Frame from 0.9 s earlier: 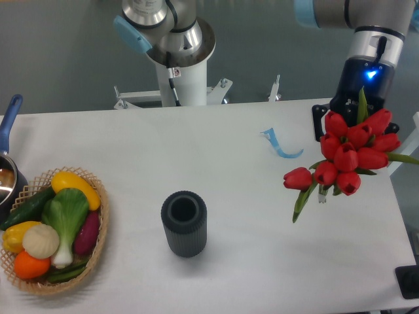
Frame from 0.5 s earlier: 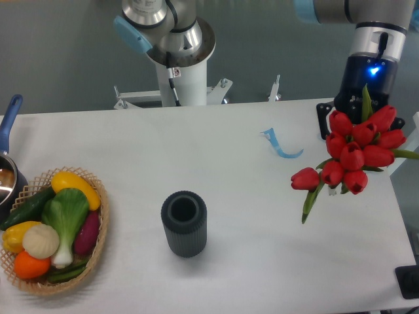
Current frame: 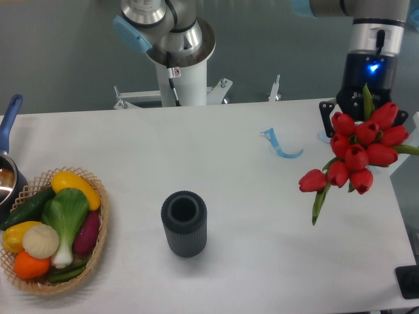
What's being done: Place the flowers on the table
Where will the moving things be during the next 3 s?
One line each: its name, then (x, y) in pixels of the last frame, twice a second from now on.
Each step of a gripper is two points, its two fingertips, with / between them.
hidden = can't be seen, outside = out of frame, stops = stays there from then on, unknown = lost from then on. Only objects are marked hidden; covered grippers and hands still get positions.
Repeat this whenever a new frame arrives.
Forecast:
red tulip bouquet: (358, 154) (337, 173) (323, 194) (309, 215) (301, 226) (314, 240) (317, 245)
gripper: (362, 165)/(342, 162) (350, 168)/(331, 167) (330, 191)/(314, 188) (313, 214)/(299, 210) (310, 222)/(296, 218) (322, 223)/(286, 212) (357, 203)/(313, 197)

